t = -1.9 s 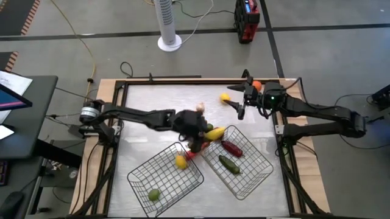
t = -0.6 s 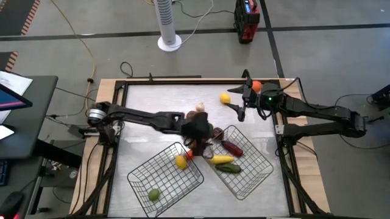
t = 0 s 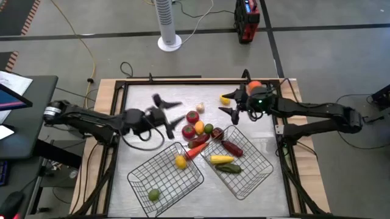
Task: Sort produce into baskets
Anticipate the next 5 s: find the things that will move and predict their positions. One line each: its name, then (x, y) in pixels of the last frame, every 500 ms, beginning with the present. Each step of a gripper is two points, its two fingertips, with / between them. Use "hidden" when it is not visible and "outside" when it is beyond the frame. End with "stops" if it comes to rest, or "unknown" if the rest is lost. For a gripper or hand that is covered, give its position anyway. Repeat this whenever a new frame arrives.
yellow lemon: (225, 99) (225, 99) hidden hidden hidden (223, 103) (210, 119) (196, 137) (181, 155) (161, 182) (157, 178)
robot's left gripper: (182, 103)/(187, 115) (163, 86)/(169, 94) (165, 84)/(171, 92) (165, 85)/(171, 93) (165, 86)/(171, 95) (162, 86)/(168, 95) (165, 90)/(169, 99) (162, 92)/(165, 102) stops
robot's right gripper: (218, 108)/(222, 96) (215, 100)/(221, 90) (220, 95)/(227, 88) (220, 100)/(227, 92) (219, 106)/(225, 99) (221, 106)/(225, 99) (204, 126)/(204, 116) (188, 156)/(184, 144) (175, 167)/(170, 156) (181, 151)/(177, 134) (196, 112)/(201, 100)

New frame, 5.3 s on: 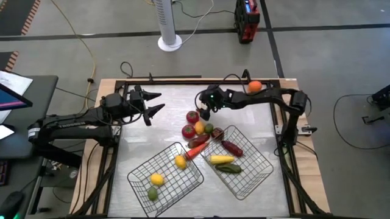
garlic bulb: (200, 108) (200, 109) (200, 109) (200, 112) (195, 137) (206, 146) (219, 149) stops
robot's right gripper: (197, 110)/(202, 99) (197, 113)/(201, 102) (198, 112)/(201, 104) (198, 115)/(200, 108) (193, 143)/(190, 133) (213, 155)/(209, 146) (220, 154)/(219, 144) (219, 147)/(218, 136) (210, 126)/(211, 116) (206, 125)/(207, 115) (209, 122)/(210, 111)

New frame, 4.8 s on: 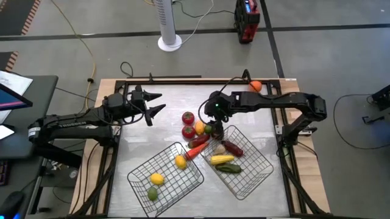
robot's left gripper: (162, 95)/(166, 104) (163, 96)/(167, 105) (181, 106)/(184, 113) (187, 111)/(190, 120) (189, 106)/(193, 115) (195, 109)/(198, 118) (193, 124)/(193, 134) (194, 123)/(194, 136) (192, 116)/(192, 127) (192, 110)/(196, 120) (185, 113)/(189, 123)
robot's right gripper: (207, 124)/(208, 114) (215, 119)/(217, 109) (218, 118)/(220, 106) (220, 116)/(222, 105) (218, 116)/(220, 105) (218, 116)/(220, 104) (218, 117)/(221, 105) stops

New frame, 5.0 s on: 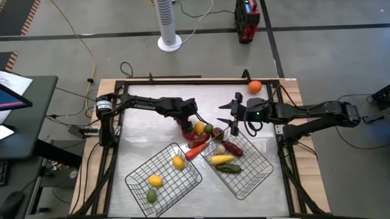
red tomato: (182, 119) (174, 122) (169, 123) (167, 123) (169, 127) (177, 127) (169, 128) (163, 128) stops
robot's left gripper: (186, 113)/(190, 123) (182, 116)/(184, 123) (185, 114)/(186, 121) (178, 112)/(179, 121) (170, 114)/(172, 124) (171, 116)/(172, 130) (172, 119)/(172, 134) (168, 121)/(168, 135) (167, 121)/(167, 135) stops

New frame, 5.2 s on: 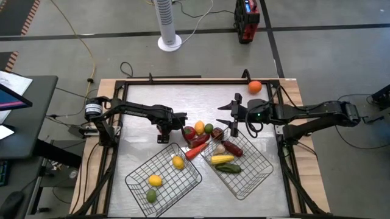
yellow lemon: (155, 181) (155, 181) (155, 181) (155, 181) (155, 181) (150, 182) (146, 183) stops
red tomato: (163, 128) (164, 128) (175, 123) (179, 161) (166, 170) (163, 173) (160, 175) stops
robot's left gripper: (166, 122)/(165, 135) (168, 123)/(167, 134) (179, 116)/(180, 128) (183, 155)/(179, 168) (172, 156)/(173, 173) (182, 134)/(182, 151) (189, 119)/(190, 134) (192, 121)/(193, 135) (189, 125)/(190, 139) (189, 124)/(190, 138) (191, 121)/(194, 135)

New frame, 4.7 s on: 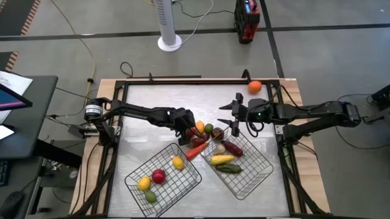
red tomato: (190, 132) (189, 132) (188, 133) (187, 133) (187, 132) (187, 128) (179, 144) (171, 171) (172, 179) stops
robot's left gripper: (189, 123)/(191, 137) (191, 123)/(193, 137) (192, 124)/(194, 138) (191, 126)/(193, 140) (189, 126)/(191, 138) (191, 115)/(193, 127) (184, 154)/(180, 167) (175, 153)/(175, 169) (181, 128)/(186, 143) (192, 128)/(194, 143) (193, 135)/(195, 148)

